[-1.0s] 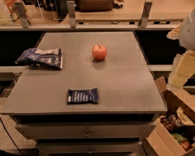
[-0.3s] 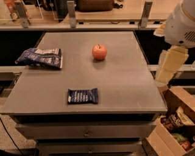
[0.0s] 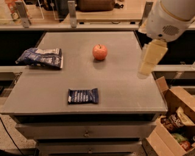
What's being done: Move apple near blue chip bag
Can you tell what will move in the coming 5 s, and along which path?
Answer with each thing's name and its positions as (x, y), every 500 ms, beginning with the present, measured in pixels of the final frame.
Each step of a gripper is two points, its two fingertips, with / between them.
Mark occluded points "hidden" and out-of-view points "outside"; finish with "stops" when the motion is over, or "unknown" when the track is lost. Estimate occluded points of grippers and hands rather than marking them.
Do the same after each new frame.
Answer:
red apple: (99, 52) (99, 52) (99, 52) (99, 52) (99, 52) (99, 52) (99, 52) (96, 52) (92, 52) (85, 47) (73, 46)
robot gripper: (142, 77)/(141, 68) (121, 69)/(120, 59) (103, 64)/(104, 56) (95, 62)/(97, 53) (91, 62)/(93, 53) (89, 63)/(91, 54) (86, 64)/(89, 55) (87, 62)/(89, 53) (87, 61)/(89, 51) (81, 57)/(83, 46) (69, 56)/(71, 46)

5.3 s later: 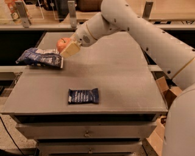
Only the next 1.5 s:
red apple: (65, 46) (61, 52) (60, 57) (60, 59)
robot gripper: (62, 56)/(64, 45) (58, 62)/(60, 52) (58, 67)/(60, 56) (58, 69)/(60, 59)

